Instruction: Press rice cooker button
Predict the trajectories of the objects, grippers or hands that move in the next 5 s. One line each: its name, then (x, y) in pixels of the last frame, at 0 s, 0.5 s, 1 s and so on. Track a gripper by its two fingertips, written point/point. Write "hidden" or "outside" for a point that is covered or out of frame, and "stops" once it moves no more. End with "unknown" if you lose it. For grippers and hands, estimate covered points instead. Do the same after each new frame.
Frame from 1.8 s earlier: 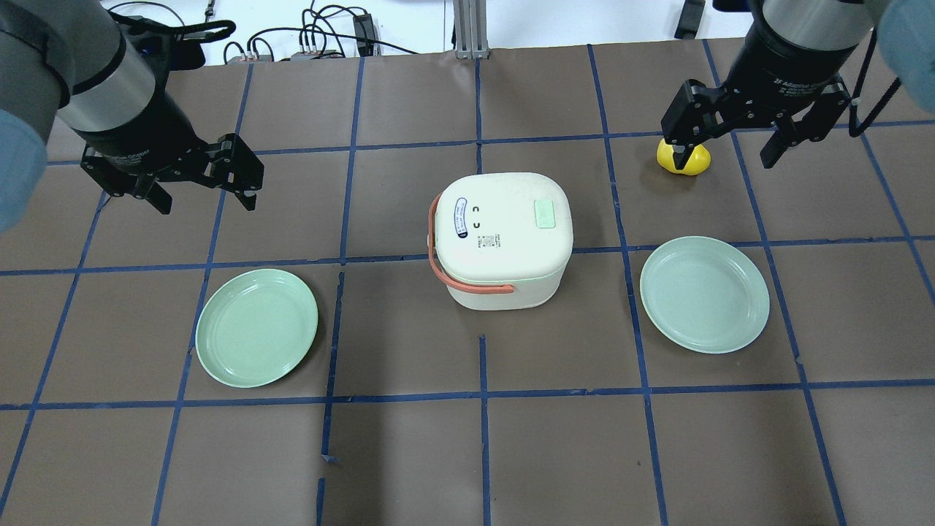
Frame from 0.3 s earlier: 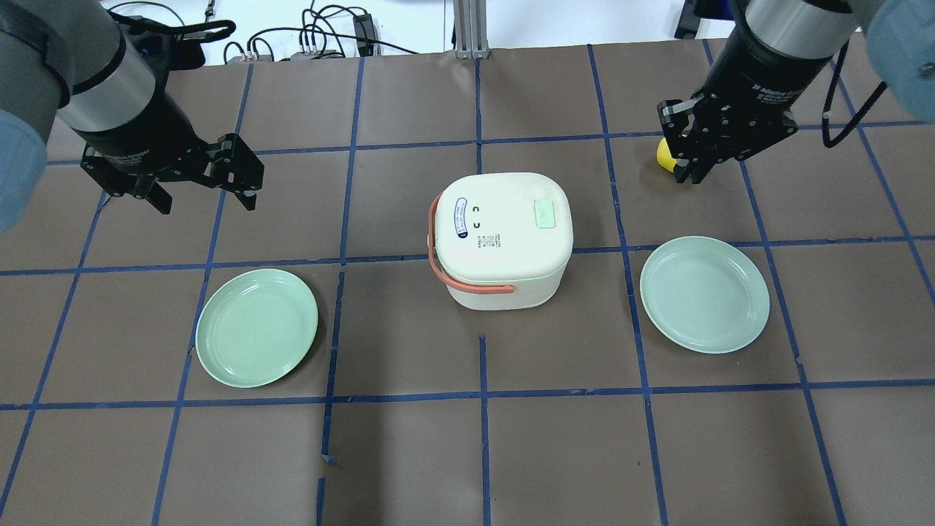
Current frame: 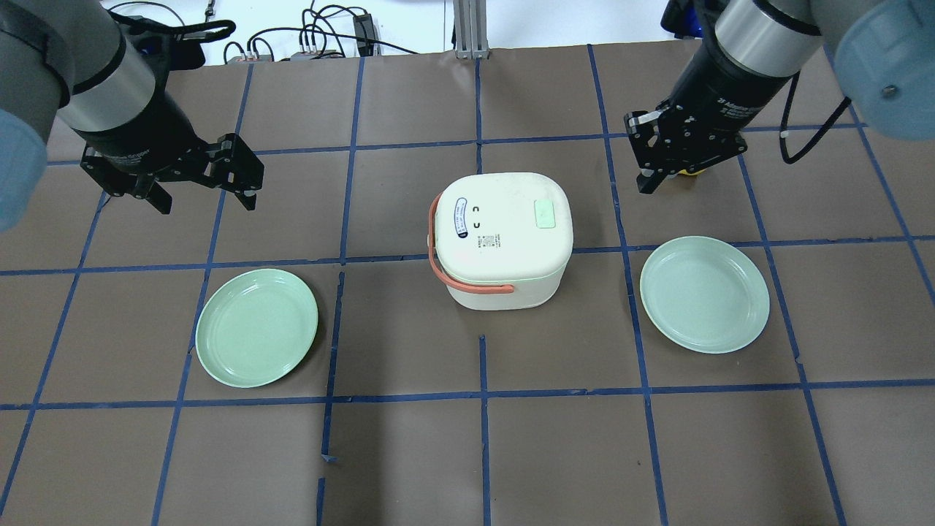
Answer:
robot's right gripper: (643, 187)/(643, 187) (592, 201)/(592, 201) (563, 213)/(563, 213) (554, 212)/(554, 212) (548, 205)/(548, 205) (547, 205)/(547, 205) (545, 210)/(546, 210) (542, 212)/(542, 212) (542, 212)/(542, 212) (543, 212)/(543, 212) (533, 203)/(548, 206)

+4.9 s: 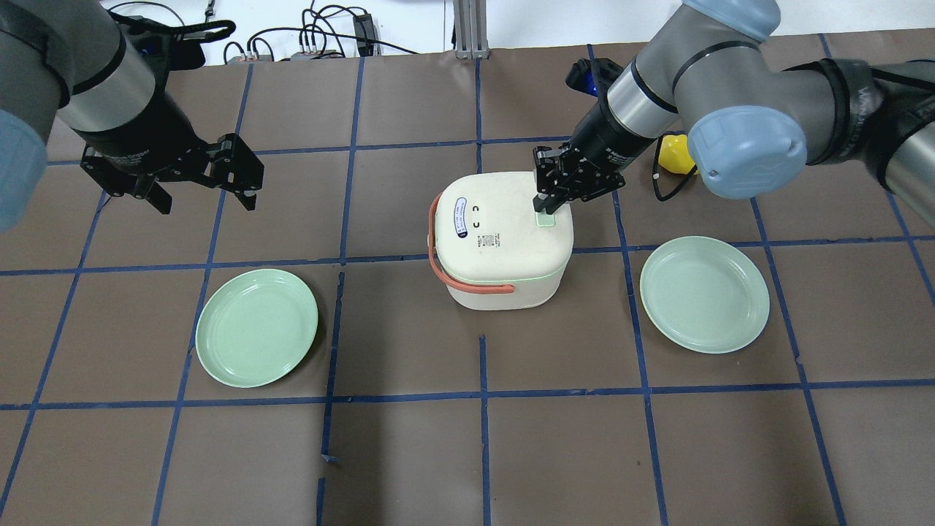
robot's right gripper: (540, 207)/(545, 208) (523, 187)/(572, 192) (567, 156)/(638, 156) (638, 132)/(718, 132) (665, 132)/(745, 136) (660, 122)/(737, 126) (642, 133)/(718, 135) (639, 139)/(713, 141) (635, 148)/(708, 151) (642, 152)/(716, 153) (665, 157)/(742, 153)

